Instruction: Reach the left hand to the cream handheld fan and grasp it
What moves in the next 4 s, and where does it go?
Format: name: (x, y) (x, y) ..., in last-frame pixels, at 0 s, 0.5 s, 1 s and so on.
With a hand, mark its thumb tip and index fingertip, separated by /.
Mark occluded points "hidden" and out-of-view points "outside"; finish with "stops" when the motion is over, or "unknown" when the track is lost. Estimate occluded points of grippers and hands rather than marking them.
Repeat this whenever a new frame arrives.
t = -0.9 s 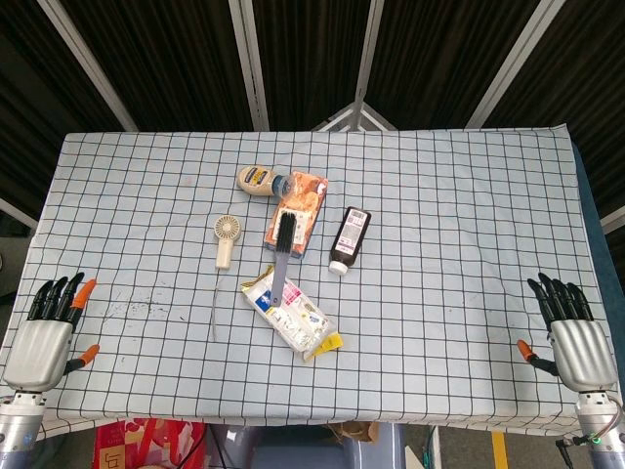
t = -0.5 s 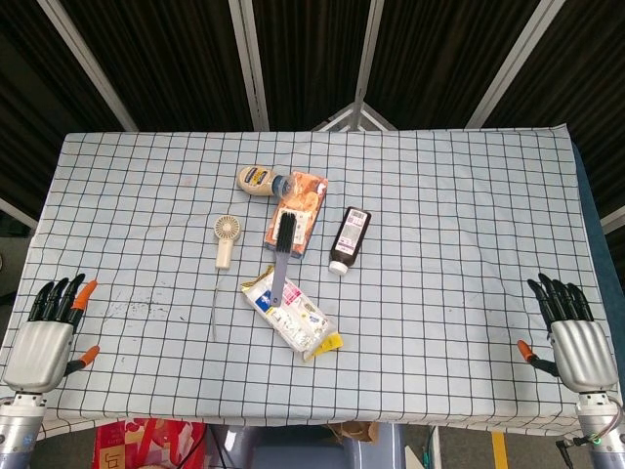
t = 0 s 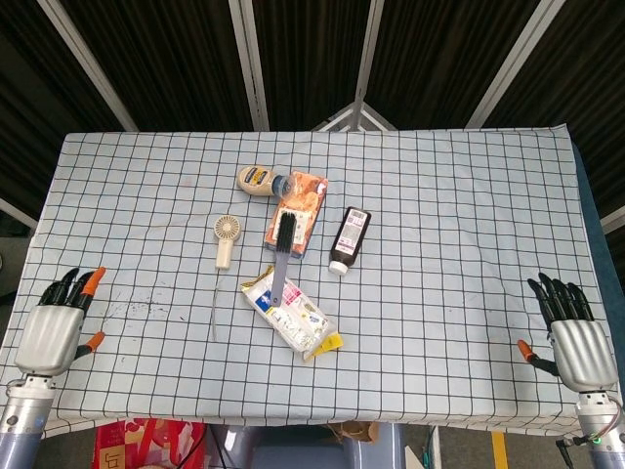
left robot hand: (103, 333)/(103, 268) (155, 287)/(164, 241) (195, 275)/(204, 233) (206, 276)/(216, 236) (210, 278)/(223, 238) stops

